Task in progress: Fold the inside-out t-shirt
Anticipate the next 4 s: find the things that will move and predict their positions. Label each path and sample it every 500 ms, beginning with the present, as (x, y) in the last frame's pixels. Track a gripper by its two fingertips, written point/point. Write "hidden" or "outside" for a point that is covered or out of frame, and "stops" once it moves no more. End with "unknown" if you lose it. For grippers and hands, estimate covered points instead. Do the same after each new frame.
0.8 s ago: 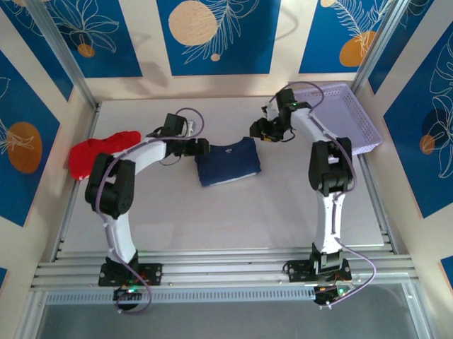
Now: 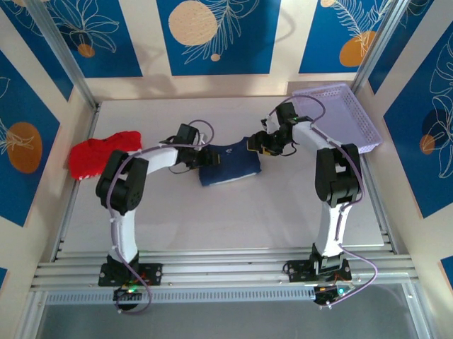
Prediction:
navy blue t-shirt: (227, 162) (236, 162) (178, 149) (120, 135) (110, 148) stops
robot's left gripper: (206, 165)/(218, 162) (219, 160)/(220, 161) (159, 131)/(160, 132) (110, 125)/(111, 125) (90, 141)/(94, 142) (84, 137)/(108, 134) (123, 170)/(148, 166) (130, 164)/(155, 164) (134, 162)/(158, 163)
robot's right gripper: (249, 148)/(259, 151) (253, 151)/(264, 154) (247, 161)/(258, 163) (246, 160)/(256, 162) (244, 165)/(254, 167) (253, 161)/(271, 159) (290, 157)/(317, 157) (292, 158)/(316, 158) (288, 159)/(311, 159)

